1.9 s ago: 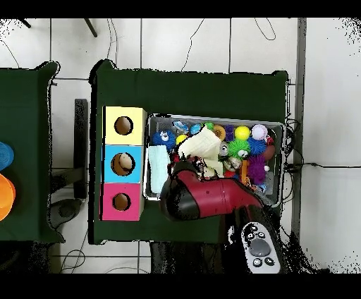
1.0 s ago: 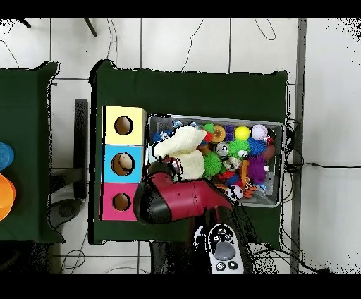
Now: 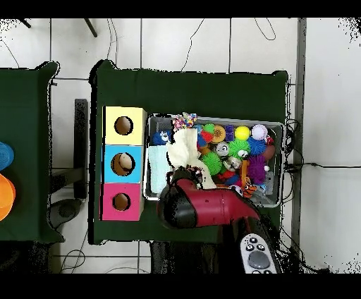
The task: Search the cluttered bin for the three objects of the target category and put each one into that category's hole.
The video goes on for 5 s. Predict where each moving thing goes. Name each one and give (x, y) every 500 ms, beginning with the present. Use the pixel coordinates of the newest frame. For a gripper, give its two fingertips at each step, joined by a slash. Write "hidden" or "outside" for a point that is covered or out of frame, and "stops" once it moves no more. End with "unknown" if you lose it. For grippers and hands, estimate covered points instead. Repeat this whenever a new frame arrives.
cream cloth: (189, 159) (203, 156) (211, 153) (210, 150) (210, 144) (217, 134) (229, 132) (236, 138) (234, 144) (233, 151) (233, 155)
gripper: (186, 165)/(186, 165) (215, 166)/(215, 166) (227, 161)/(227, 161) (223, 157)/(223, 157) (223, 147)/(223, 147) (232, 139)/(232, 139) (243, 139)/(243, 139) (248, 143)/(248, 143) (244, 150)/(244, 150) (235, 165)/(235, 165) (231, 173)/(231, 173)

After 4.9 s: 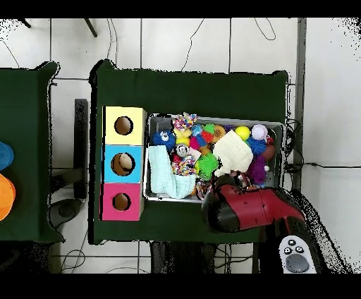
cream cloth: (233, 154) (233, 156) (233, 159) (233, 164) (226, 169) (212, 164) (207, 159) (204, 155) (205, 155) (207, 157) (207, 158)
gripper: (231, 171)/(231, 171) (231, 174)/(231, 174) (234, 177)/(234, 177) (234, 182)/(234, 182) (231, 180)/(231, 180) (219, 171)/(219, 171) (211, 164)/(211, 164) (207, 160)/(207, 160) (208, 160)/(208, 160) (209, 162)/(212, 161) (204, 163)/(216, 160)

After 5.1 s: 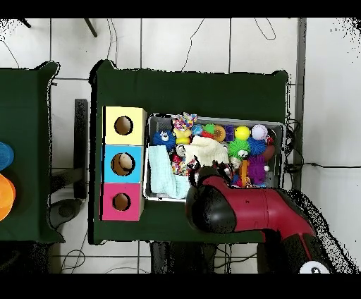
gripper: (204, 163)/(216, 160) (206, 163)/(218, 160) (218, 163)/(230, 160) (229, 167)/(242, 164) (235, 174)/(246, 169) (234, 178)/(245, 173) (241, 178)/(252, 173) (249, 174)/(260, 170) (244, 163)/(255, 159) (241, 159)/(252, 155) (244, 165)/(254, 160)

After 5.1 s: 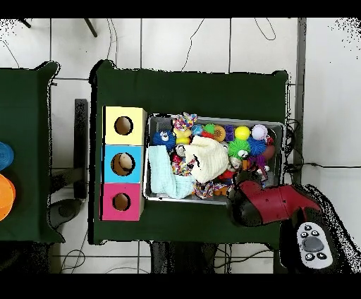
orange striped plush toy with loop: hidden hidden hidden hidden (247, 191) (245, 191) (241, 192) (237, 191) (236, 191) (239, 189) (244, 181)
small soccer ball: (234, 193) (234, 193) (234, 193) (234, 193) (233, 193) (229, 193) (225, 193) (225, 192) (223, 193) (226, 193) (234, 193)
gripper: (245, 165)/(255, 161) (248, 171)/(258, 166) (248, 175)/(258, 171) (249, 178)/(259, 174) (246, 186)/(256, 182) (240, 191)/(250, 187) (237, 190)/(247, 186) (237, 186)/(237, 186) (235, 187)/(235, 187) (239, 184)/(239, 184) (249, 178)/(249, 178)

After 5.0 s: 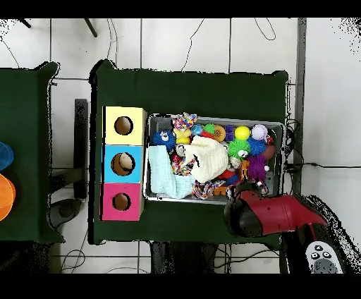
orange striped plush toy with loop: (244, 181) (246, 173) (241, 168) (226, 167) (206, 168) (184, 168) (169, 172) (156, 179) (145, 187) (137, 192) (130, 197)
gripper: (249, 177)/(249, 177) (253, 170)/(253, 170) (244, 166)/(244, 166) (228, 164)/(228, 164) (209, 165)/(209, 165) (185, 166)/(185, 166) (170, 169)/(170, 169) (159, 175)/(159, 175) (147, 183)/(147, 183) (141, 190)/(141, 190) (135, 196)/(135, 196)

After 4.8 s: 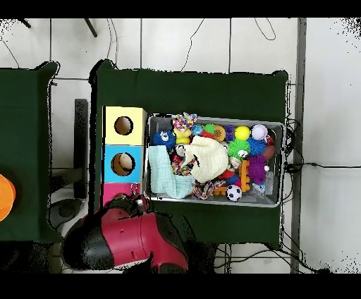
orange striped plush toy with loop: (134, 195) (125, 200) (118, 199) (111, 196) (113, 185) (120, 176) (126, 174) (128, 178) (125, 186) (122, 194) (122, 199)
gripper: (139, 192)/(139, 192) (132, 197)/(132, 197) (122, 199)/(122, 199) (115, 193)/(115, 193) (114, 186)/(114, 186) (120, 173)/(120, 173) (130, 170)/(130, 170) (134, 173)/(134, 173) (128, 180)/(128, 180) (125, 188)/(125, 188) (126, 194)/(126, 194)

